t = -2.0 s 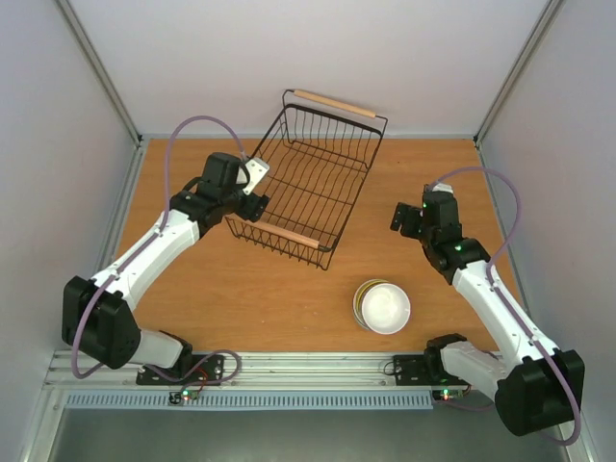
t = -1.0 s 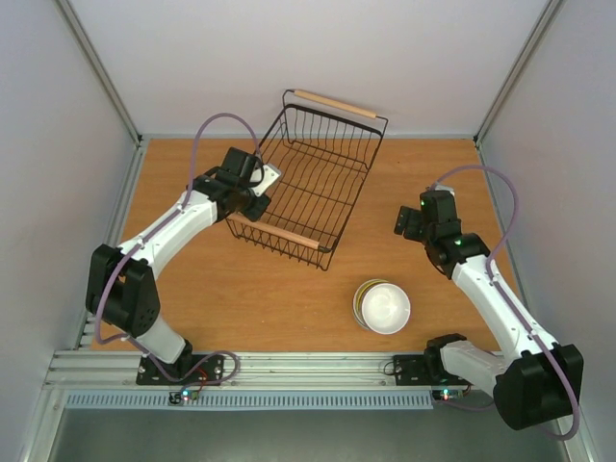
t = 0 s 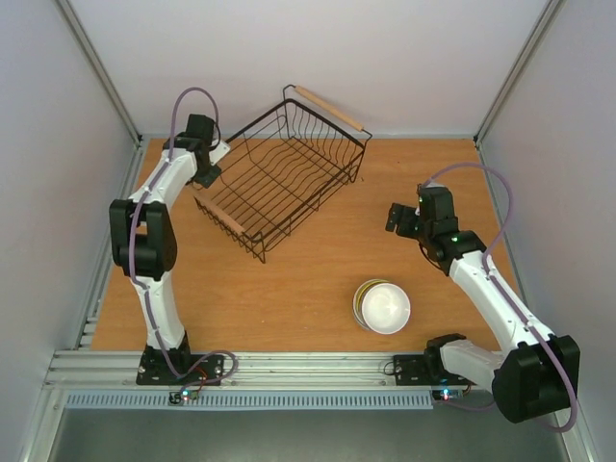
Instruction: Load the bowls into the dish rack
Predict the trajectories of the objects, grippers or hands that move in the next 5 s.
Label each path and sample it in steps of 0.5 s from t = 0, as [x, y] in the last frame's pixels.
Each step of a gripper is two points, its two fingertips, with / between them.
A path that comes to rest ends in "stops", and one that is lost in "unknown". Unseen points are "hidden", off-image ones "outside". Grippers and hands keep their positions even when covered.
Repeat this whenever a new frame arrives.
black wire dish rack: [276, 174] [276, 174] [276, 174] [276, 174] [272, 173] [274, 178] [277, 185] stops
left gripper: [205, 187]/[218, 173] [200, 179]/[214, 158] [182, 207]/[189, 184] [188, 233]/[193, 211] [185, 214]/[189, 193] [183, 207]/[187, 187] [184, 212]/[188, 195] [178, 212]/[182, 194] [152, 204]/[152, 181] [163, 204]/[166, 181] [196, 211]/[204, 191]
right gripper: [387, 229]/[393, 206] [401, 202]/[396, 178] [393, 167]/[390, 158] [364, 152]/[363, 147] [355, 177]/[354, 173] [353, 194]/[352, 190] [352, 213]/[351, 209] [361, 219]/[362, 211] [388, 218]/[396, 199] [399, 236]/[406, 214] [405, 259]/[409, 237]

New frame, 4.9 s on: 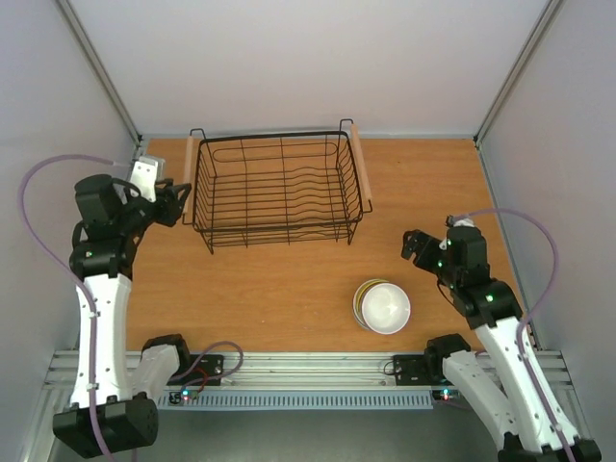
left gripper: [183, 207]/[191, 185] [253, 230]/[265, 217] [291, 237]/[305, 227] [288, 245]/[303, 233] [287, 246]/[303, 234] [287, 247]/[304, 235] [295, 252]/[313, 240] [337, 278]/[359, 269] [358, 299]/[381, 292] [358, 303]/[382, 298] [359, 304]/[383, 299]
right gripper: [403, 256]/[407, 234] [415, 271]/[417, 252] [401, 286]/[400, 269] [405, 286]/[406, 268] [412, 291]/[411, 275] [415, 297]/[414, 282] [401, 292]/[401, 277] [431, 292]/[434, 269] stops

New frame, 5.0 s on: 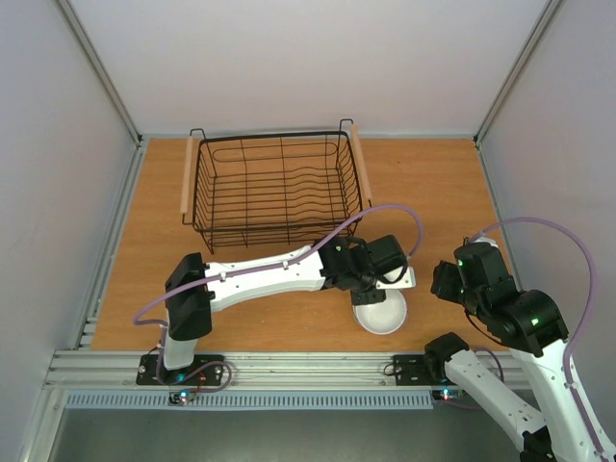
white bowl: [381, 309] [379, 310] [378, 310] [378, 310] [378, 310] [377, 309] [376, 310] [374, 306] [370, 280] [339, 243] [326, 230]
left gripper: [359, 304]/[383, 299] [358, 305]/[383, 300] [358, 305]/[383, 300] [359, 305]/[384, 300] [358, 304]/[376, 301] [361, 302]/[371, 303] [362, 301]/[369, 305] [361, 298]/[367, 302] [354, 267]/[359, 270] [323, 225]/[328, 224] [311, 212]/[315, 210]
right gripper: [432, 293]/[436, 269] [432, 293]/[435, 269] [431, 293]/[435, 269] [431, 293]/[435, 269] [430, 293]/[434, 269] [429, 292]/[433, 269] [429, 292]/[433, 269] [427, 294]/[430, 269] [422, 296]/[418, 269] [396, 270]/[378, 242] [356, 259]/[332, 235]

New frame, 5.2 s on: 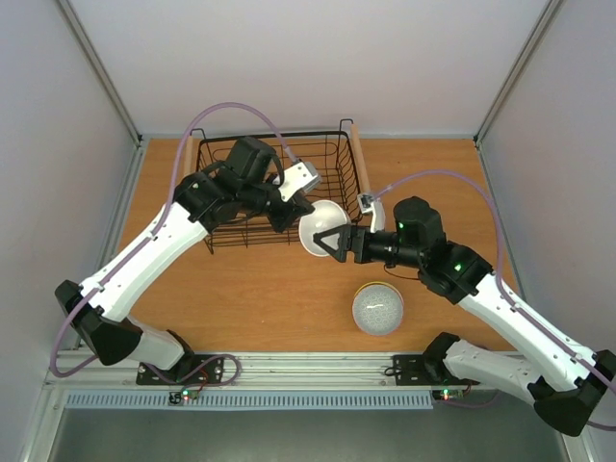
white bowl: [324, 228] [322, 219] [323, 221] [325, 207] [311, 158] [306, 157] [320, 169] [322, 181] stops
left gripper: [310, 212]/[314, 209] [306, 205]/[309, 201] [307, 209]/[308, 202] [306, 211]/[290, 190] [272, 198]/[259, 201] [254, 206]/[241, 213] [257, 210]/[243, 215] [258, 211]/[243, 216] [261, 212]/[245, 217] [271, 219]/[263, 220] [308, 252]/[321, 245]
right gripper: [339, 259]/[314, 237] [339, 256]/[319, 235] [322, 237]/[317, 229] [319, 222]/[317, 216] [297, 179]/[296, 172] [296, 181]/[296, 174] [310, 191]/[312, 185] [312, 203]/[326, 182] [309, 203]/[324, 172] [312, 193]/[303, 173] [373, 226]/[373, 200]

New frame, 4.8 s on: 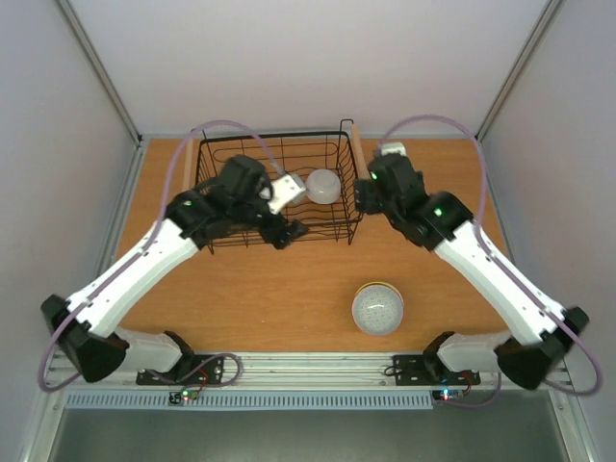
grey speckled bowl: [377, 309] [377, 309] [377, 309] [377, 309] [377, 309] [375, 316] [376, 319] [377, 288] [348, 231] [346, 221] [346, 222]
left gripper: [295, 237]/[308, 227] [332, 282]/[345, 274] [354, 309]/[365, 293] [359, 309]/[371, 293] [357, 310]/[366, 298] [355, 307]/[362, 303] [356, 304]/[361, 304] [356, 277]/[361, 275] [328, 231]/[331, 228] [327, 225]/[330, 222] [326, 226]/[329, 223]
right gripper: [358, 210]/[358, 183] [395, 250]/[397, 225] [405, 259]/[408, 234] [403, 260]/[406, 235] [400, 260]/[404, 235] [399, 260]/[403, 235] [401, 261]/[404, 236] [406, 264]/[408, 235] [378, 267]/[364, 237] [367, 268]/[346, 237] [357, 263]/[336, 232]

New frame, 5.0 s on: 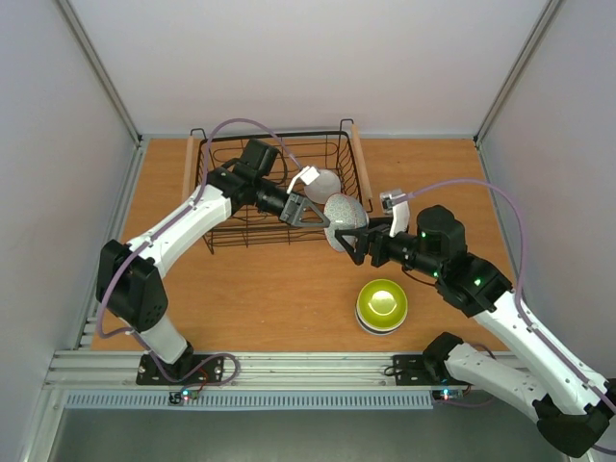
grey speckled bowl: [346, 222] [345, 222] [343, 173] [328, 194] [333, 209] [335, 216] [333, 222] stops
left gripper: [326, 226]/[329, 223] [324, 229]/[327, 220] [284, 203]/[294, 190] [272, 204]/[284, 186] [274, 206]/[286, 189] [271, 208]/[283, 191] [272, 208]/[284, 191] [286, 223]/[301, 207] [321, 265]/[341, 253] [351, 297]/[372, 288] [355, 296]/[377, 286]
right gripper: [356, 263]/[335, 232] [344, 237]/[339, 228] [331, 189]/[328, 182] [318, 209]/[315, 202] [322, 223]/[320, 215] [320, 229]/[317, 221] [307, 229]/[296, 215] [322, 225]/[313, 202] [375, 247]/[374, 218] [409, 276]/[410, 244] [407, 281]/[408, 251]

